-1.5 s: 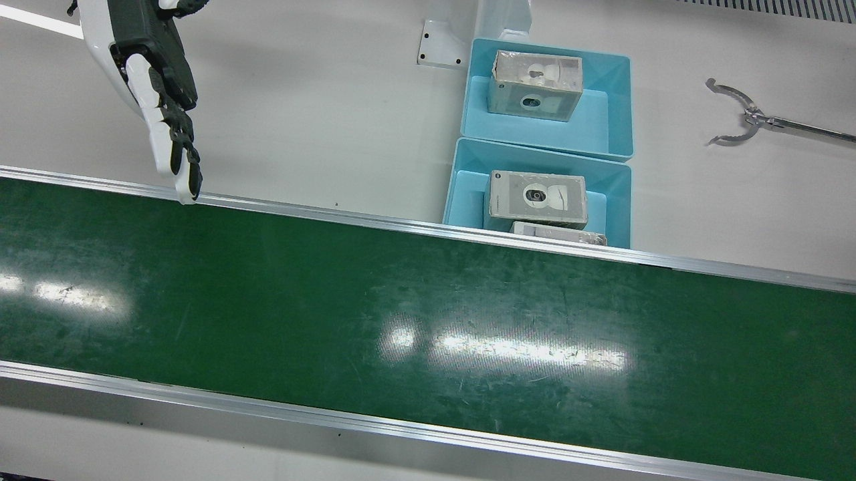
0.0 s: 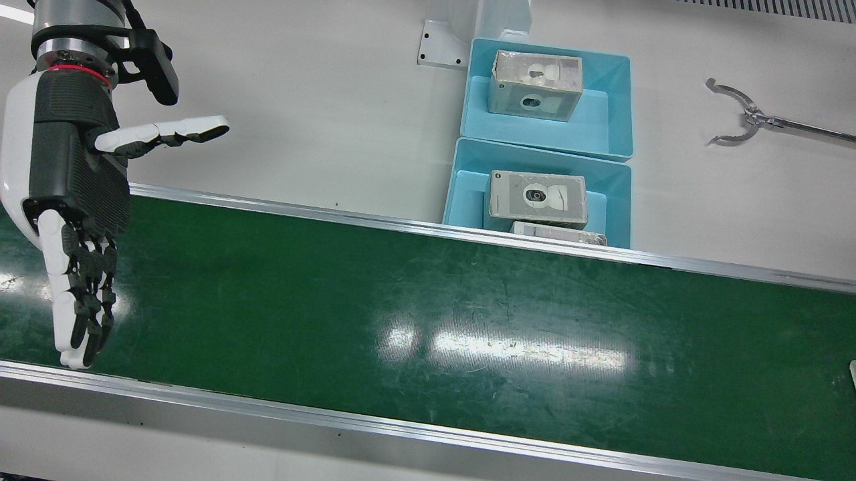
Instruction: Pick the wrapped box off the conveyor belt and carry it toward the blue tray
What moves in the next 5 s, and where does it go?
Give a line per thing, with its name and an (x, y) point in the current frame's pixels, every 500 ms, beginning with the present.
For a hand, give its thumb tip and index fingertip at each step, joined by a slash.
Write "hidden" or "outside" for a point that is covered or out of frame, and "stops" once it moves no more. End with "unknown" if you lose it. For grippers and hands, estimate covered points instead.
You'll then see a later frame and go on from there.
plastic-wrapped white box: (855, 375) (853, 380) (850, 385) (839, 379) (827, 374) (808, 369) (785, 365) (758, 360) (732, 356) (709, 353) (686, 350)
white and black five-fingered robot hand: (227, 126)/(72, 365) (227, 125)/(91, 357) (228, 124)/(110, 350) (241, 130)/(129, 352) (254, 136)/(147, 355) (261, 140)/(155, 357) (264, 145)/(159, 360) (275, 159)/(172, 372) (287, 175)/(186, 385) (294, 176)/(197, 384) (301, 177)/(208, 383)

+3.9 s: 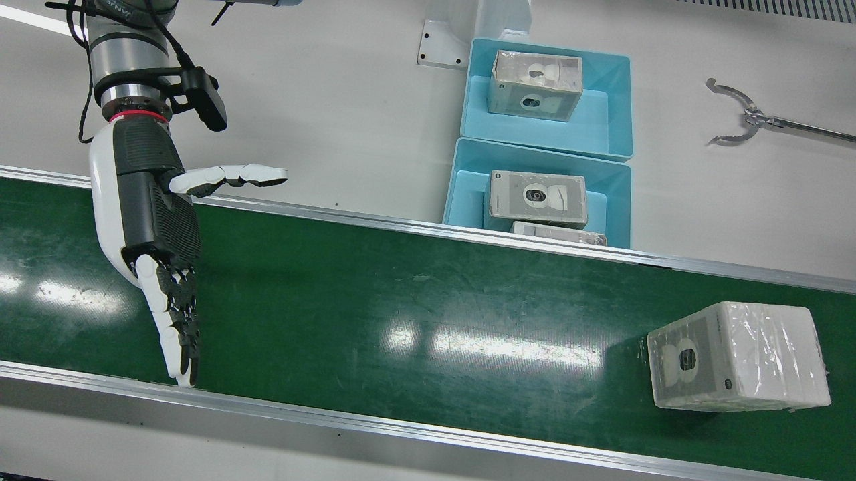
plastic-wrapped white box: (736, 357) (713, 354) (689, 350) (663, 347) (632, 342) (605, 338) (579, 335) (553, 331) (529, 328) (505, 324) (469, 319)
white and black five-fingered robot hand: (286, 175)/(185, 385) (293, 176)/(196, 384) (300, 177)/(207, 383) (309, 179)/(221, 380) (321, 182)/(237, 377) (322, 187)/(237, 380) (322, 192)/(238, 384) (321, 197)/(237, 388) (317, 204)/(232, 393) (313, 210)/(228, 398) (314, 212)/(230, 400)

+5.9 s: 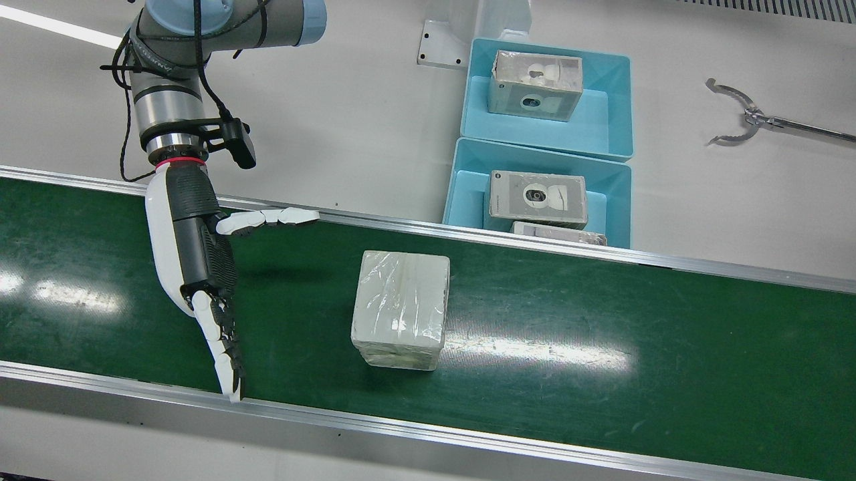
plastic-wrapped white box: (401, 310) (373, 307) (345, 303) (321, 298) (298, 291) (300, 273) (334, 239) (414, 166) (494, 93) (547, 48) (578, 23)
white and black five-fingered robot hand: (318, 215)/(235, 400) (321, 216)/(239, 399) (324, 216)/(243, 398) (324, 216)/(257, 383) (323, 215)/(275, 359) (326, 207)/(297, 329) (341, 183)/(328, 286) (412, 108)/(407, 210) (483, 32)/(486, 135) (527, 0)/(540, 85) (551, 0)/(577, 53)

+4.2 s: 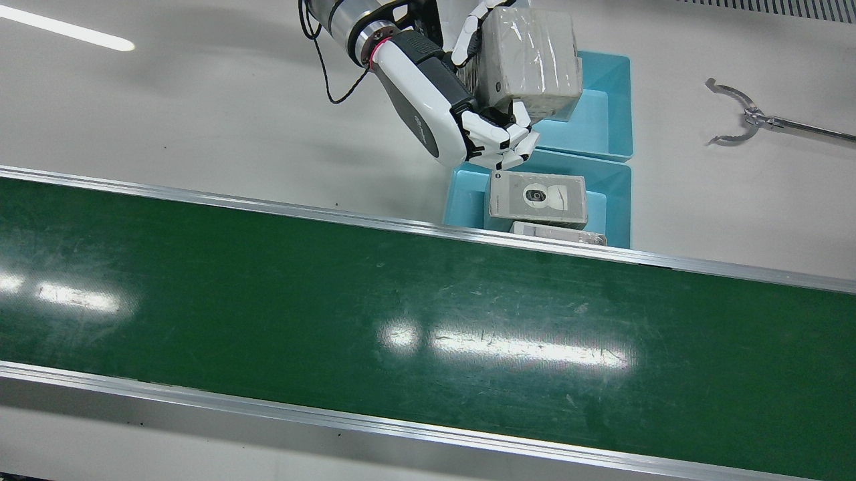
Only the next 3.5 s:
plastic-wrapped white box: (528, 61) (560, 37) (592, 13) (577, 51) (555, 100) (543, 124) stops
white and black five-fingered robot hand: (514, 0)/(519, 103) (537, 0)/(556, 71) (561, 0)/(592, 40) (566, 0)/(613, 41) (568, 0)/(630, 48) (517, 32)/(556, 105) (412, 97)/(389, 212) (344, 139)/(278, 282)

